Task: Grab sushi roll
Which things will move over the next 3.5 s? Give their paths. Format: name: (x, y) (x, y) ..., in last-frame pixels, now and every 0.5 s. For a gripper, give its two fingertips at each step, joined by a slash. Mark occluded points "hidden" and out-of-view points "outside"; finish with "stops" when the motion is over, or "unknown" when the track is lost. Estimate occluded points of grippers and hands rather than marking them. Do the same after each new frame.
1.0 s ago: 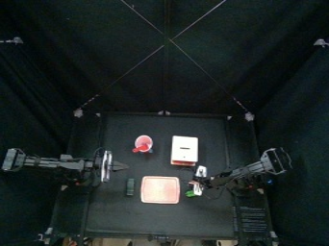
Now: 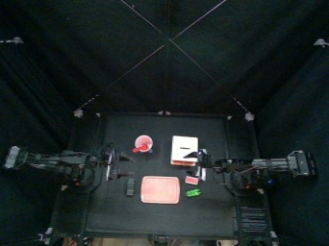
robot's left gripper: (133, 162)/(131, 174) (136, 164)/(137, 174) (125, 161)/(132, 169) (127, 168)/(135, 174) (127, 179)/(137, 183) (127, 184)/(138, 188) stops
robot's right gripper: (184, 171)/(184, 158) (189, 172)/(190, 159) (191, 169)/(192, 158) stops

